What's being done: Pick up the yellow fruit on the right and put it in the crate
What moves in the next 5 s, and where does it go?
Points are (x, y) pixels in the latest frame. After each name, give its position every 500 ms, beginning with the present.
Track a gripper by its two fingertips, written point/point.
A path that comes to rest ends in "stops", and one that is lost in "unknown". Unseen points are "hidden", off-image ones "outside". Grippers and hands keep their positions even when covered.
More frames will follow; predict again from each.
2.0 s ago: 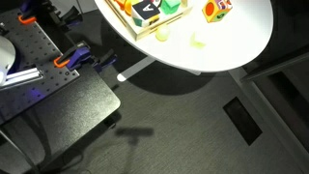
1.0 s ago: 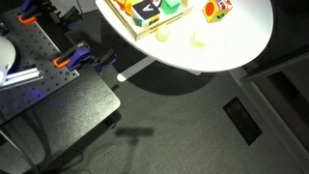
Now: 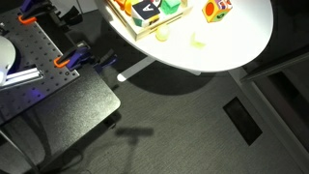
black robot gripper: outside outside outside outside outside outside outside outside (177, 38)/(177, 16) (176, 45)/(175, 22) (173, 45)/(171, 22)

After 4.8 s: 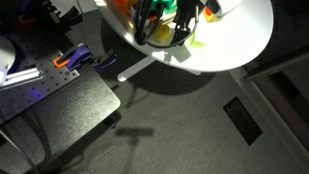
yellow toy lemon: (163, 33) (163, 33) (163, 33) (163, 33) (163, 33) (163, 33) (162, 34) (162, 34) (162, 35) (163, 35) (167, 28)
black robot gripper: (175, 45)/(172, 23) (172, 44)/(168, 22) (168, 42)/(165, 21) (165, 41)/(162, 20) (162, 42)/(161, 22) (159, 43)/(159, 23) (158, 43)/(159, 26) (158, 42)/(161, 29) (159, 42)/(162, 31) (161, 42)/(164, 31) (166, 37)/(167, 25)

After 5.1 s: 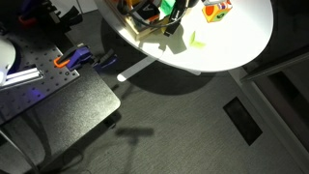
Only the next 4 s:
yellow toy lemon: (168, 26) (159, 12) (152, 0) hidden hidden hidden hidden hidden hidden
black robot gripper: (167, 35)/(168, 23) (159, 19)/(161, 11) (151, 5)/(154, 0) (146, 3)/(149, 0) (145, 6)/(148, 0) (146, 4)/(149, 0) outside outside outside

